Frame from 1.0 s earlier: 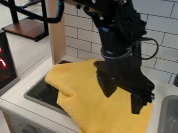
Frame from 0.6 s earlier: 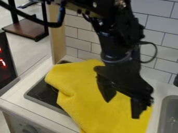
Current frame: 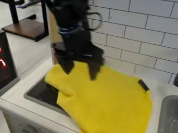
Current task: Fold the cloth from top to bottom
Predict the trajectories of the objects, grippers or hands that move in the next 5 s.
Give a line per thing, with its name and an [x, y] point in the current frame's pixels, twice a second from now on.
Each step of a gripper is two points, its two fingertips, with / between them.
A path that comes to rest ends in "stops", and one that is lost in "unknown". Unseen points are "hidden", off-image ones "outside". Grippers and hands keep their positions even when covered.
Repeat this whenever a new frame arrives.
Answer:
yellow cloth: [102, 98] [102, 98] [102, 98] [102, 98] [102, 98] [102, 98] [103, 98] [104, 97] [107, 99] [111, 105] [112, 109]
black robot gripper: [68, 74]/[93, 80] [52, 64]/[73, 64] [46, 59]/[62, 58] [50, 66]/[65, 63] [52, 69]/[66, 67] [62, 69]/[67, 70] [66, 70]/[69, 71] [78, 61]/[81, 62] [97, 66]/[100, 68] [116, 88]/[119, 90] [120, 112]/[124, 115]

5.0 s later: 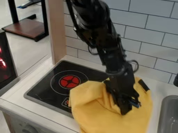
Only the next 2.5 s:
black robot gripper: [120, 112]/[124, 115] [120, 113]/[127, 119] [115, 97]/[133, 112] [115, 84]/[136, 100] [116, 77]/[138, 93] [117, 72]/[140, 88]

